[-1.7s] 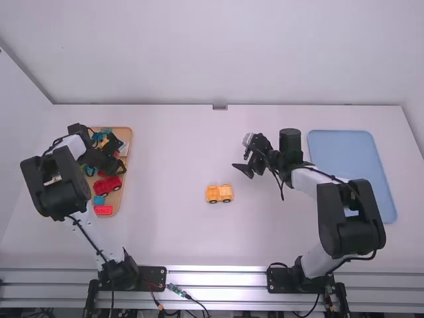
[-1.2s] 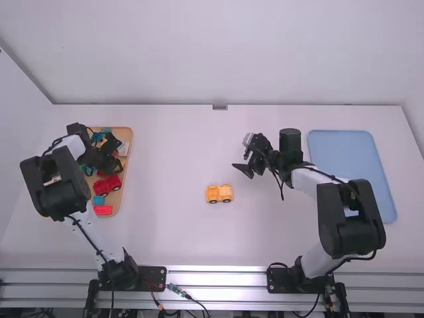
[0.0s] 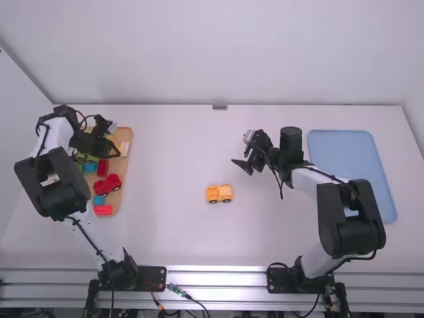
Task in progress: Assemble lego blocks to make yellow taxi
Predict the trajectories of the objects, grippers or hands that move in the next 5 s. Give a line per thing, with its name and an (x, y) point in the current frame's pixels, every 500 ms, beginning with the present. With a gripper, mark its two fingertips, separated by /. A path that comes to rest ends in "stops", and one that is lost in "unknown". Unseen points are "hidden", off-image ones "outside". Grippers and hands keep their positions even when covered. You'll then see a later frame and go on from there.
yellow sloped lego block: (116, 150) (147, 143) (175, 146) (201, 154) (208, 160) (210, 164) (210, 165) (211, 165) (214, 167) (214, 167) (214, 162)
robot's left gripper: (114, 152)/(119, 153) (148, 138)/(150, 142) (173, 141)/(176, 146) (203, 152)/(205, 157) (209, 158)/(211, 164) (210, 162)/(212, 169) (210, 165)/(212, 172) (210, 164)/(212, 171) (214, 166)/(215, 173) (213, 165)/(215, 172) (209, 160)/(217, 184)
robot's right gripper: (232, 159)/(244, 135) (226, 156)/(234, 130) (220, 160)/(226, 134) (216, 161)/(221, 137) (220, 170)/(219, 145) (218, 175)/(214, 154) (217, 171)/(214, 155) (215, 175)/(211, 158) (213, 172)/(211, 161) (213, 170)/(211, 162) (211, 166)/(210, 159)

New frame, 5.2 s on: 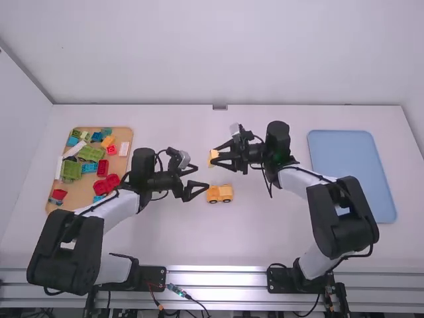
yellow sloped lego block: (213, 158) (211, 156) (201, 166) hidden hidden hidden hidden (189, 187) stops
robot's left gripper: (198, 168)/(208, 185) (163, 147)/(182, 166) (120, 136)/(142, 154) (121, 136)/(143, 155) (105, 135)/(130, 150) (97, 136)/(123, 150) (96, 130)/(124, 140) (99, 131)/(127, 139) (101, 131)/(128, 139) (105, 132)/(131, 139) (120, 134)/(145, 138)
robot's right gripper: (211, 160)/(211, 153) (207, 157)/(210, 152) (198, 172)/(199, 164) (190, 182)/(190, 174) (183, 197)/(182, 190) (179, 192)/(181, 185) (185, 178)/(192, 177) (188, 185)/(195, 185) (176, 189)/(201, 187) (186, 165)/(209, 157) (217, 147)/(241, 138)

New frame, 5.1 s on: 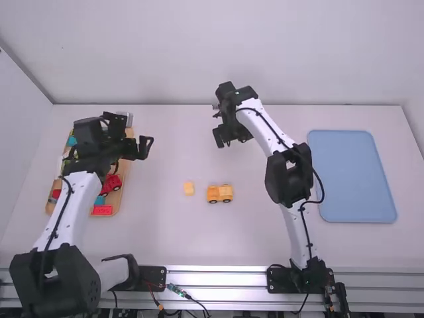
robot's left gripper: (126, 134)/(151, 139) (143, 146)/(168, 150) (164, 167)/(188, 167) (173, 180)/(197, 176) (169, 190)/(194, 185) (176, 189)/(198, 185) (177, 188)/(199, 184) (178, 189)/(196, 186) (178, 191)/(193, 188) (182, 189)/(191, 188) (185, 188)/(192, 190)
robot's right gripper: (222, 146)/(246, 138) (228, 149)/(252, 138) (251, 158)/(276, 151) (252, 158)/(277, 151) (247, 157)/(272, 148) stops

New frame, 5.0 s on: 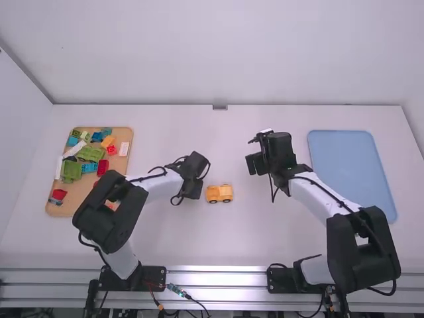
robot's left gripper: (185, 188)/(192, 190) (185, 190)/(188, 196) (192, 195)/(191, 202) (192, 195)/(191, 202) (190, 191)/(188, 215) (184, 167)/(183, 194) (190, 176)/(191, 203) (191, 177)/(194, 203) (191, 178)/(194, 204) (191, 181)/(195, 207) (194, 183)/(196, 207)
robot's right gripper: (249, 158)/(273, 149) (249, 158)/(273, 149) (249, 158)/(273, 149) (249, 158)/(273, 149) (250, 161)/(274, 150) (246, 172)/(262, 153) (228, 200)/(233, 177) (222, 210)/(225, 184) (224, 205)/(224, 182) (217, 205)/(218, 180) (219, 208)/(221, 184)

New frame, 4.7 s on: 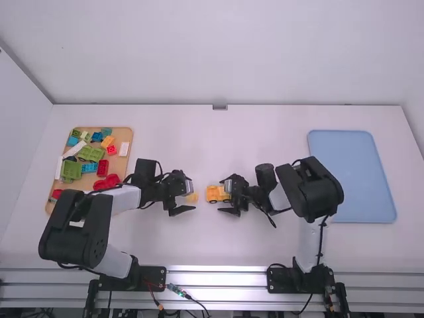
yellow sloped lego block: (191, 196) (191, 196) (191, 196) (191, 196) (191, 196) (191, 196) (191, 196) (191, 195) (191, 194) (193, 192) (198, 187)
robot's left gripper: (192, 182)/(195, 208) (196, 180)/(196, 205) (195, 182)/(196, 206) (194, 186)/(195, 208) (194, 186)/(195, 206) (194, 186)/(195, 205) (195, 185)/(195, 200) (195, 187)/(195, 200) (194, 189)/(194, 199) (194, 192)/(194, 198) (199, 186)/(199, 192)

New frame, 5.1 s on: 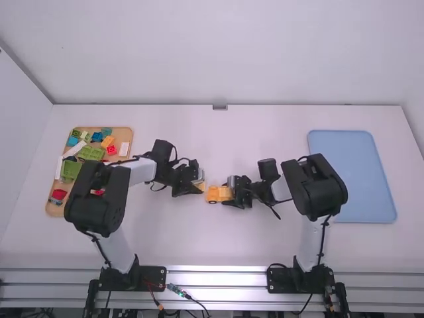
yellow sloped lego block: (199, 186) (212, 188) (213, 189) stops
robot's left gripper: (203, 184)/(203, 191) (217, 185)/(216, 192) (216, 187)/(216, 194) (217, 188)/(217, 195) (217, 187)/(218, 196) (215, 185)/(216, 209) (212, 181)/(212, 183) (215, 188)/(215, 188) (218, 190)/(218, 190) (221, 191)/(221, 191) (188, 156)/(189, 158)

